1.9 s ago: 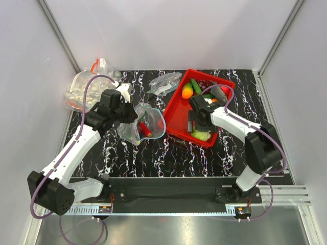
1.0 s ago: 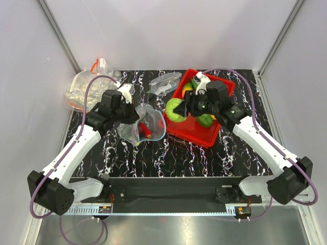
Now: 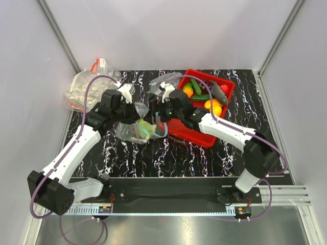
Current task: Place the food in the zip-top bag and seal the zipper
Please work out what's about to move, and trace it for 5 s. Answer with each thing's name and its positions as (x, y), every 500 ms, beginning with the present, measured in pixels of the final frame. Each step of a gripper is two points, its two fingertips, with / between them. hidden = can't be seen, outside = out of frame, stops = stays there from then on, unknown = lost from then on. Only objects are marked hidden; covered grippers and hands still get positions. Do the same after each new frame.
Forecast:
clear zip-top bag with blue zipper: (141, 125) (138, 127) (139, 127) (139, 127) (139, 127) (142, 128) (153, 134) (145, 141) (145, 140) (149, 137) (143, 138)
light green cabbage: (146, 129) (143, 129) (143, 129) (143, 129) (143, 129) (145, 130) (153, 137) (146, 142) (146, 141) (149, 138) (144, 137)
green bell pepper: hidden (205, 120) (205, 120) (205, 121) (191, 116) (159, 120) (159, 123) (159, 129) (158, 130) (157, 128) (155, 128)
red chili pepper: (143, 132) (142, 133) (142, 133) (142, 133) (142, 133) (141, 136) (145, 143) (135, 149) (137, 150) (145, 149) (135, 146)
green onion with white stalk: (133, 137) (129, 136) (129, 136) (129, 136) (130, 136) (134, 138) (148, 149) (144, 156) (146, 156) (154, 153) (144, 152)
robot's left gripper: (139, 117)/(139, 117) (140, 117)/(140, 117) (141, 117)/(141, 117) (141, 118)/(141, 118) (141, 118)/(141, 118) (146, 116)/(146, 116) (154, 119)/(154, 119) (155, 124)/(155, 124) (152, 124)/(152, 124) (153, 120)/(153, 120) (153, 121)/(153, 121)
robot's right gripper: (145, 118)/(158, 114) (176, 106)/(189, 104) (193, 119)/(209, 117) (198, 119)/(212, 117) (185, 111)/(199, 110) (151, 122)/(160, 116) (153, 125)/(162, 121) (147, 130)/(156, 126) (150, 128)/(160, 127) (143, 120)/(150, 123) (140, 121)/(146, 125)

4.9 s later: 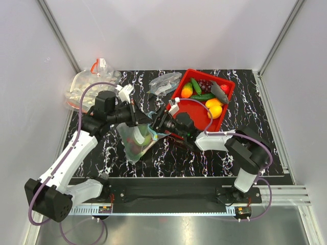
clear zip-top bag with blue zipper: (142, 137) (150, 139) (153, 140) (154, 140) (154, 140) (151, 138) (155, 139) stops
light green cabbage: (143, 137) (151, 140) (154, 141) (154, 141) (151, 141) (144, 139) (146, 138) (148, 138) (148, 137) (149, 137) (154, 139)
green bell pepper: (154, 128) (158, 129) (160, 130) (162, 132) (159, 130) (155, 130) (154, 133) (158, 135) (159, 138) (158, 138) (158, 135)
red chili pepper: (134, 145) (146, 150) (146, 150) (147, 150) (152, 150) (153, 147) (153, 151) (152, 151) (148, 152) (148, 152) (157, 151)
green onion with white stalk: (144, 152) (150, 154) (151, 155) (151, 156) (154, 156) (155, 154) (155, 157) (155, 158) (151, 159) (151, 160) (158, 159)
robot's left gripper: (153, 121)/(153, 121) (153, 121)/(153, 121) (153, 122)/(153, 122) (153, 122)/(153, 122) (154, 123)/(154, 123) (154, 122)/(154, 122) (152, 121)/(152, 121) (150, 120)/(150, 120) (148, 122)/(148, 122) (150, 123)/(150, 123) (148, 128)/(160, 133)
robot's right gripper: (139, 120)/(145, 124) (145, 122)/(156, 125) (152, 126)/(165, 128) (158, 129)/(169, 130) (153, 126)/(162, 128) (144, 124)/(151, 127) (156, 124)/(169, 126) (171, 129)/(182, 130) (180, 135)/(189, 135) (174, 134)/(174, 134) (167, 122)/(167, 122)

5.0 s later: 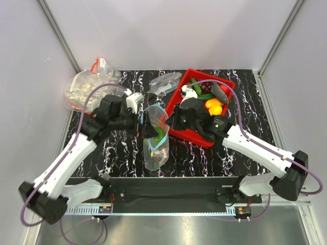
clear zip-top bag with blue zipper: (155, 137) (156, 136) (156, 136) (153, 139) (145, 160) (145, 161) (146, 161) (155, 154) (171, 156) (181, 160) (182, 161)
light green cabbage: (154, 139) (153, 137) (154, 137) (153, 140) (151, 165) (150, 168) (153, 167) (164, 163) (172, 166) (175, 169) (176, 170)
green bell pepper: (158, 134) (158, 133) (159, 134) (157, 138) (151, 158) (151, 161) (153, 161) (161, 157) (168, 155) (172, 155) (173, 156)
red chili pepper: (157, 151) (158, 151) (157, 152) (152, 157) (148, 175) (145, 178) (146, 176) (152, 166) (158, 161) (161, 162) (161, 163)
green onion with white stalk: (159, 159) (159, 158) (157, 159) (150, 161) (141, 174) (141, 178) (142, 175) (146, 162) hidden hidden hidden
robot's left gripper: (146, 129)/(158, 134) (144, 148)/(152, 154) (155, 152)/(161, 158) (151, 146)/(152, 146) (139, 149)/(140, 149) (139, 157)/(140, 157) (141, 156)/(141, 157) (146, 145)/(147, 145) (154, 130)/(161, 144) (153, 124)/(162, 132) (166, 122)/(172, 128)
robot's right gripper: (167, 122)/(167, 122) (167, 120)/(167, 120) (169, 121)/(169, 121) (170, 122)/(172, 122) (166, 125)/(178, 120) (158, 150)/(157, 133) (153, 153)/(149, 144) (157, 148)/(157, 148) (167, 135)/(167, 135) (173, 143)/(173, 143) (177, 150)/(177, 150)

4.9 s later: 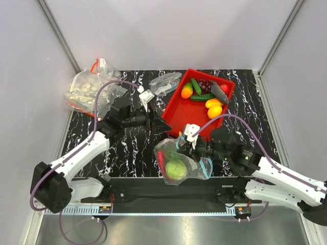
clear zip-top bag with blue zipper: (182, 161) (182, 161) (182, 161) (182, 161) (182, 162) (182, 162) (182, 161) (181, 158) (179, 153) (179, 154) (177, 155)
red chili pepper: (161, 163) (161, 164) (162, 164) (162, 164) (162, 164) (162, 164) (162, 164) (162, 164) (168, 156) (167, 156) (165, 155)
robot's left gripper: (166, 122)/(172, 128) (175, 129)/(176, 136) (176, 135)/(175, 140) (176, 138)/(176, 138) (178, 138)/(178, 143) (177, 136)/(178, 140) (176, 135)/(177, 140) (174, 131)/(177, 139) (171, 126)/(176, 136) (169, 117)/(173, 127) (176, 120)/(175, 130)
robot's right gripper: (177, 150)/(177, 150) (175, 147)/(175, 147) (174, 149)/(174, 149) (178, 150)/(178, 150) (179, 156)/(186, 145) (185, 138)/(191, 132) (182, 140)/(186, 136) (180, 133)/(180, 133) (183, 127)/(183, 127) (177, 130)/(177, 130) (174, 131)/(174, 131)

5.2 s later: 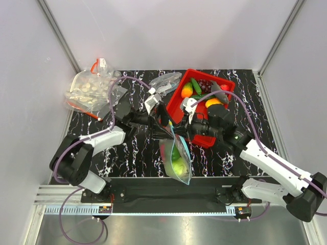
clear zip-top bag with blue zipper: (176, 156) (175, 154) (175, 152) (175, 151) (175, 150) (174, 149) (169, 142) (162, 137) (157, 134) (159, 131) (160, 127)
light green cabbage: (178, 167) (174, 167) (174, 165) (174, 164) (174, 164) (173, 161) (168, 154) (164, 149) (163, 147) (165, 145) (165, 143)
green bell pepper: (174, 153) (168, 152) (168, 152) (168, 150) (168, 150) (168, 148) (162, 143) (156, 139) (152, 137) (154, 134) (156, 131)
red chili pepper: (163, 154) (157, 156) (156, 158) (157, 157) (157, 157) (156, 155) (151, 151) (147, 150) (146, 148) (149, 146) (151, 145)
green onion with white stalk: hidden (156, 142) (156, 142) (156, 139) (156, 139) (155, 138) (148, 137) (140, 135) (137, 132) (139, 130) (140, 128)
robot's left gripper: (178, 128)/(174, 137) (175, 133)/(173, 136) (173, 128)/(173, 128) (172, 126)/(172, 126) (171, 126)/(171, 126) (170, 124)/(170, 124) (167, 124)/(167, 124) (149, 113)/(149, 113) (139, 112)/(139, 112) (139, 105)/(143, 105) (115, 101)/(130, 98)
robot's right gripper: (171, 130)/(171, 130) (170, 129)/(170, 129) (173, 127)/(173, 127) (173, 125)/(176, 119) (167, 125)/(169, 120) (168, 121)/(168, 121) (170, 124)/(170, 123) (177, 130)/(177, 130) (184, 135)/(184, 135) (186, 128)/(187, 128) (191, 115)/(209, 111)

